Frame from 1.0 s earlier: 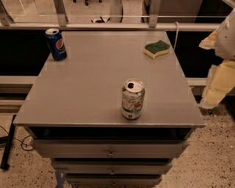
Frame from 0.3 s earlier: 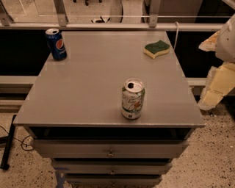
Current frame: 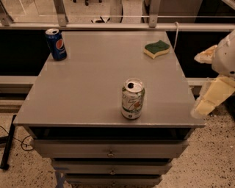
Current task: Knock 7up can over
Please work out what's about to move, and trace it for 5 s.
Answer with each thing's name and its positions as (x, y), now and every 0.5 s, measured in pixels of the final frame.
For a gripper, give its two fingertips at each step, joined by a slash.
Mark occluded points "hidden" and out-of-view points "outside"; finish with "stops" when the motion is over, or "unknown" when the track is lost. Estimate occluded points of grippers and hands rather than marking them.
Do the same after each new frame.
white and green 7up can: (133, 99) (133, 99) (133, 99) (131, 98) (128, 94) (125, 85) (120, 72) (103, 81) (93, 97) stops
robot gripper: (194, 115)/(195, 58) (172, 122)/(176, 70) (150, 126)/(157, 75) (131, 114)/(140, 78) (119, 102)/(127, 81) (118, 93)/(124, 72) (115, 83)/(117, 62) (101, 92)/(100, 71) (93, 108)/(89, 90) (95, 109)/(90, 90) (98, 112)/(88, 82)

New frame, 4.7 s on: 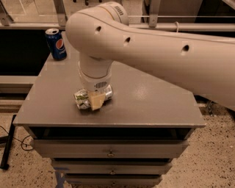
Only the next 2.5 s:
robot gripper: (95, 109)/(90, 90) (100, 114)/(86, 79) (106, 116)/(89, 73) (118, 114)/(100, 68) (138, 106)/(127, 61) (153, 101)/(147, 55)

